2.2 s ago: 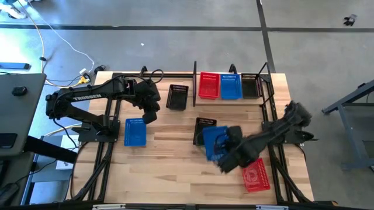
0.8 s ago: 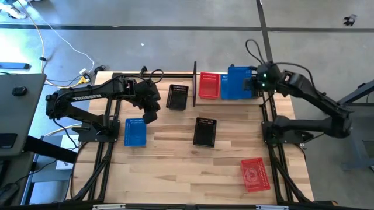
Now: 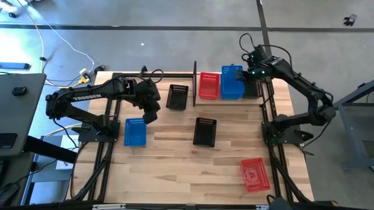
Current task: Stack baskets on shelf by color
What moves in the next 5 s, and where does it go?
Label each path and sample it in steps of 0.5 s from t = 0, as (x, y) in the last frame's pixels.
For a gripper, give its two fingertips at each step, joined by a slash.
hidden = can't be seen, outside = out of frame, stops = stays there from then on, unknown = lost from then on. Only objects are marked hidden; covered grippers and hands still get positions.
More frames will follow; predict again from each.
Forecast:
robot's left gripper: (156, 107)/(157, 111) (156, 106)/(157, 111) (156, 106)/(157, 111) (156, 106)/(157, 111) (156, 107)/(157, 112) (152, 113)/(154, 117) (163, 94)/(166, 97) (165, 91)/(169, 93) (165, 96)/(169, 98) stops
robot's right gripper: (240, 80)/(240, 80) (238, 84)/(238, 84) (238, 83)/(238, 83) (237, 80)/(240, 80) (230, 89)/(233, 88) (222, 103)/(225, 101) (212, 110)/(215, 109) (212, 111)/(215, 109) (210, 110)/(213, 108) (209, 110)/(212, 108) (201, 117)/(203, 115)

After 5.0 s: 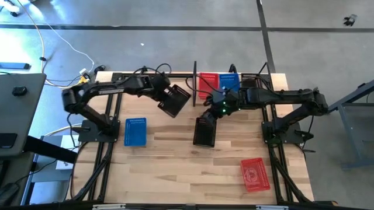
black plastic basket: (174, 101) (170, 109) (168, 111) (169, 103) (175, 110) (180, 114) (183, 109) (185, 111) (184, 113) (183, 115) (189, 120)
robot's left gripper: (167, 98)/(167, 98) (159, 105)/(159, 105) (160, 109)/(160, 109) (161, 105)/(161, 105) (165, 111)/(165, 111) (172, 116)/(172, 116) (173, 111)/(173, 111) (174, 113)/(174, 113) (177, 115)/(177, 115) (175, 115)/(178, 117) (174, 112)/(178, 114)
robot's right gripper: (201, 117)/(203, 115) (199, 126)/(201, 123) (198, 126)/(199, 122) (196, 125)/(195, 120) (195, 126)/(193, 118) (188, 134)/(186, 126) (185, 131)/(184, 123) (185, 130)/(185, 123) (185, 126)/(185, 125) (186, 127)/(186, 127) (188, 131)/(188, 131)

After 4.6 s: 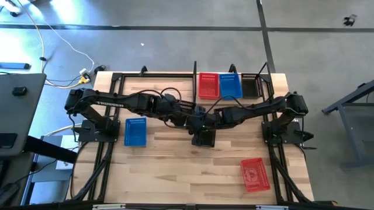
black plastic basket: (183, 116) (191, 121) (202, 116) (218, 100) (234, 84) (244, 78) (251, 78) stops
robot's left gripper: (175, 115)/(179, 117) (174, 110)/(178, 113) (172, 101)/(175, 104) (171, 96)/(173, 99) (170, 95)/(173, 98) (170, 95)/(173, 98) (174, 93)/(177, 96) stops
robot's right gripper: (186, 128)/(186, 128) (189, 133)/(189, 133) (199, 129)/(199, 129) (215, 111)/(215, 111) (232, 93)/(232, 93) (243, 92)/(243, 92) (250, 92)/(250, 92) (256, 92)/(256, 92) stops

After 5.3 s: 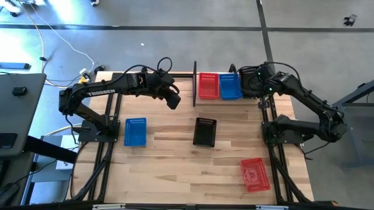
robot's left gripper: (174, 93)/(178, 96) (175, 93)/(178, 96) (175, 93)/(178, 96) (175, 95)/(178, 98) (177, 101)/(179, 105) (178, 108)/(180, 112) (179, 112)/(180, 116) stops
robot's right gripper: (254, 93)/(254, 93) (255, 93)/(255, 91) (255, 94)/(255, 91) (253, 105)/(254, 102) (250, 125)/(253, 123) (254, 137)/(258, 136) (258, 151)/(261, 149) (259, 165)/(263, 162) (263, 171)/(269, 168) (262, 171)/(267, 168) (261, 172)/(262, 172)

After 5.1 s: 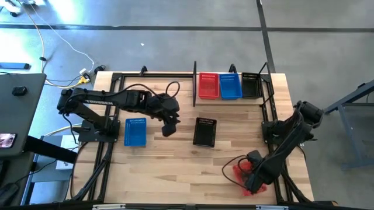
red plastic basket: (250, 177) (233, 166) (213, 142) (206, 127) (208, 113) (210, 92) (214, 78) (212, 77) (209, 81) (208, 84) (208, 85)
robot's left gripper: (179, 117)/(180, 121) (183, 129)/(183, 134) (183, 133)/(183, 139) (183, 132)/(183, 138) (183, 128)/(183, 134) (183, 119)/(184, 124) (183, 111)/(184, 117) (182, 106)/(183, 111) (181, 105)/(182, 111) stops
robot's right gripper: (258, 172)/(259, 171) (243, 161)/(243, 161) (224, 138)/(224, 138) (216, 124)/(216, 124) (219, 109)/(219, 109) (219, 87)/(219, 87) (223, 74)/(223, 74) (219, 77)/(219, 77) (217, 81)/(217, 81) (215, 81)/(216, 81) (215, 78)/(218, 78)

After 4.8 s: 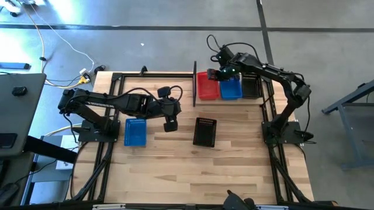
blue plastic basket: (135, 132) (135, 132) (135, 132) (135, 132) (135, 132) (135, 132) (136, 133) (137, 135) (138, 136) (146, 135) (153, 133)
robot's left gripper: (180, 105)/(181, 110) (170, 105)/(171, 110) (147, 108)/(150, 112) (133, 117)/(137, 120) (125, 124)/(129, 126) (124, 124)/(128, 125) (122, 125)/(126, 127) (127, 129)/(131, 131) (131, 130)/(132, 131) (135, 129)/(135, 129) (145, 127)/(145, 127)
robot's right gripper: (214, 80)/(217, 80) (216, 75)/(219, 75) (213, 82)/(215, 80) (211, 83)/(213, 82) (210, 83)/(213, 81) (210, 83)/(213, 81) (210, 83)/(213, 81) (210, 83)/(213, 81) (210, 84)/(212, 83) (205, 100)/(206, 97) (201, 122)/(201, 119)

